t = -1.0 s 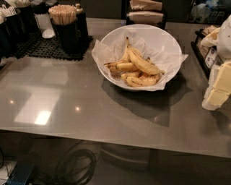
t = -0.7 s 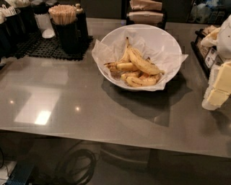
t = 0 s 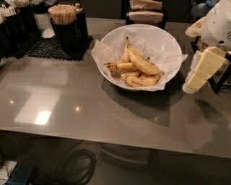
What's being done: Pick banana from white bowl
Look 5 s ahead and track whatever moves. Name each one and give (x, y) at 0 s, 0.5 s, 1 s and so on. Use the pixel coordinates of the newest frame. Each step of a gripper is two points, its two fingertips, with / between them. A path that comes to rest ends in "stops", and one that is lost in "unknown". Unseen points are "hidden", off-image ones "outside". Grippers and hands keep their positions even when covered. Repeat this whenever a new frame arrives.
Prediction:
robot gripper: (186, 33)/(186, 91) (171, 31)/(171, 82) (157, 34)/(158, 81) (146, 38)/(147, 80) (152, 39)/(151, 75) (149, 43)/(149, 73) (144, 56)/(144, 66) (144, 56)/(145, 67) (143, 55)/(144, 69) (142, 55)/(142, 70) (142, 56)/(142, 69)

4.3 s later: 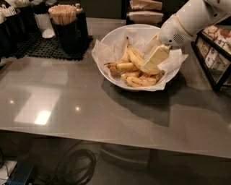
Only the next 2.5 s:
spotted yellow banana: (143, 64) (142, 63) (141, 62) (140, 61) (144, 58) (149, 60)
robot gripper: (142, 55)/(143, 70) (142, 55)/(142, 69) (142, 56)/(142, 68) (142, 57)/(141, 68) (144, 55)/(145, 64) (151, 56)/(154, 68)

